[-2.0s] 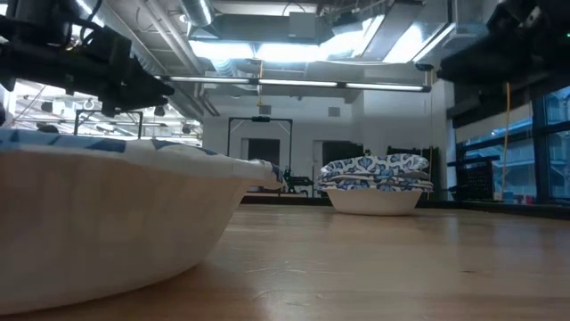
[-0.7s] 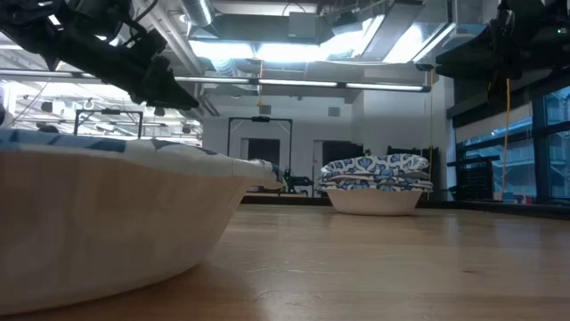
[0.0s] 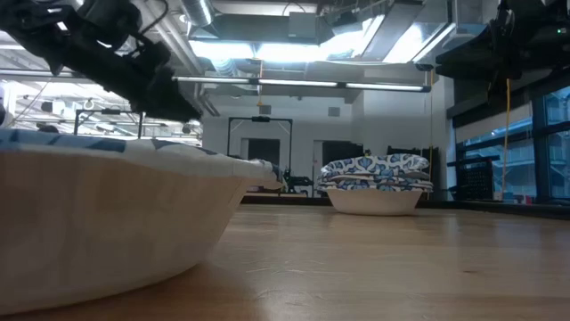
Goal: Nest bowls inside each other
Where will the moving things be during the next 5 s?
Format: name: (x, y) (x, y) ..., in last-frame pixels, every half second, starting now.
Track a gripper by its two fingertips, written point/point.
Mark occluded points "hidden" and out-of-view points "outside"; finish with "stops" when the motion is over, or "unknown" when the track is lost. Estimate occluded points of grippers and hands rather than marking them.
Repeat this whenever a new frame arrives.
paper bowl with blue-patterned rim: hidden hidden hidden hidden hidden hidden hidden hidden hidden (224, 153) (276, 106)
robot's left gripper: (190, 122)/(200, 120) (185, 149)/(192, 158) (172, 173)/(179, 185) (173, 174)/(176, 186) (169, 178)/(172, 189) (169, 180)/(170, 189) (167, 184)/(168, 190) (180, 186)/(181, 191) (186, 183)/(187, 183) (222, 149)/(222, 149) (275, 81)/(275, 81)

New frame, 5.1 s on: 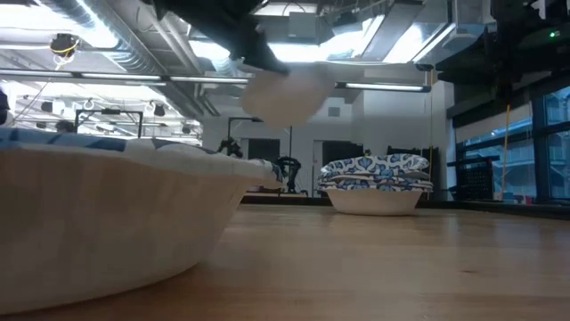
stack of blue-patterned paper bowls: (376, 185) (376, 185) (374, 188) (370, 188) (367, 188) (363, 188) stops
paper bowl with blue-patterned rim: (289, 95) (360, 114) (375, 158) (371, 160) (368, 161) stops
robot's left gripper: (289, 75)/(289, 75) (364, 91)/(364, 91) (379, 146)/(379, 146) (376, 146)/(378, 148) (363, 145)/(371, 150) (359, 140)/(367, 145) (370, 119)/(378, 121) (323, 94)/(327, 86) (269, 105)/(271, 87) (199, 160)/(206, 153) (168, 152)/(175, 151)

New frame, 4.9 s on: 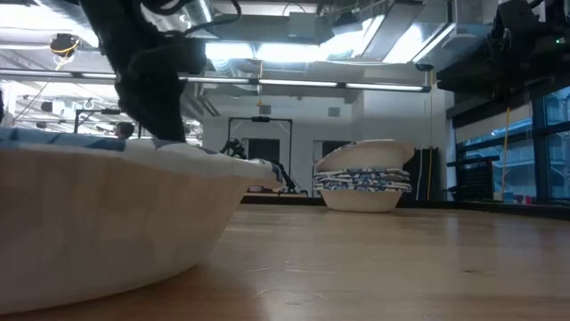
paper bowl with blue-patterned rim: (365, 160) (365, 160) (365, 160) (365, 160) (365, 160) (365, 160) (365, 160) (365, 162) (365, 166) (362, 177) (360, 177)
paper bowl with blue-patterned rim: hidden hidden hidden hidden hidden (272, 103) (345, 103) (365, 123) (364, 128) (356, 130) (354, 151)
robot's left gripper: (175, 150)/(182, 148) (157, 175)/(163, 177) (150, 188)/(155, 194) (155, 190)/(156, 191) (219, 146)/(219, 146) (287, 87)/(287, 87) (356, 88)/(356, 88) (373, 108)/(373, 108) (370, 116)/(370, 116) (368, 118)/(368, 118) (367, 143)/(367, 143)

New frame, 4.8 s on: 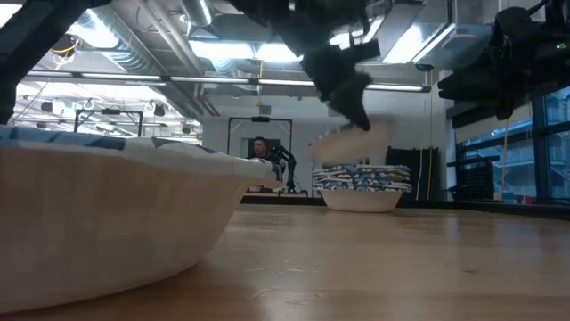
paper bowl with blue-patterned rim: (353, 144) (356, 162) (357, 166) (358, 169) stops
robot's left gripper: (366, 129)/(366, 129) (367, 156)/(367, 156) (368, 151)/(373, 155) (358, 94)/(364, 94) (319, 74)/(323, 70) (221, 95)/(219, 87) (126, 105)/(110, 92) (100, 140)/(77, 135) (88, 183)/(60, 180) (80, 190)/(61, 188) (108, 185)/(108, 185)

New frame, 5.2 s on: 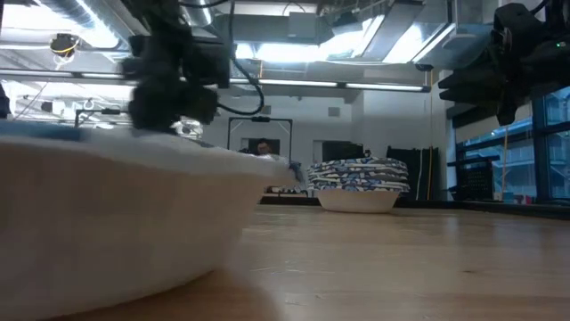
paper bowl with blue-patterned rim: hidden hidden (343, 110) (351, 154) (356, 159) (355, 162) (353, 165) stops
robot's left gripper: (148, 169)/(148, 169) (272, 93)/(272, 93) (319, 121)/(319, 121) (320, 155)/(320, 155) (321, 160)/(321, 160) (316, 165)/(316, 165) (315, 167)/(319, 164) (313, 165)/(323, 159) (319, 129)/(326, 122) (293, 71)/(294, 61) (271, 57)/(268, 40)
robot's right gripper: (442, 90)/(443, 100) (442, 90)/(443, 100) (442, 90)/(443, 100) (443, 90)/(443, 99) (443, 90)/(443, 99) (443, 90)/(443, 99) (443, 90)/(443, 99) (442, 89)/(443, 98) (443, 90)/(443, 99) (442, 88)/(443, 97) (441, 77)/(441, 87)

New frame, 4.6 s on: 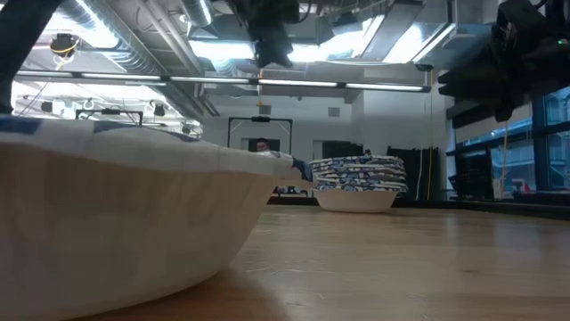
paper bowl with blue-patterned rim: (122, 211) (122, 211) (122, 211) (122, 211) (122, 211) (121, 206) (119, 198) (118, 191) (208, 55) (340, 38) (364, 89)
robot's left gripper: (290, 67)/(290, 55) (255, 62)/(251, 46) (140, 115)/(132, 88) (131, 102)/(113, 70) (104, 110)/(91, 74) (115, 151)/(104, 115) (114, 188)/(102, 154) (108, 195)/(103, 180) (201, 119)/(201, 118) (301, 66)/(301, 65) (326, 97)/(326, 97)

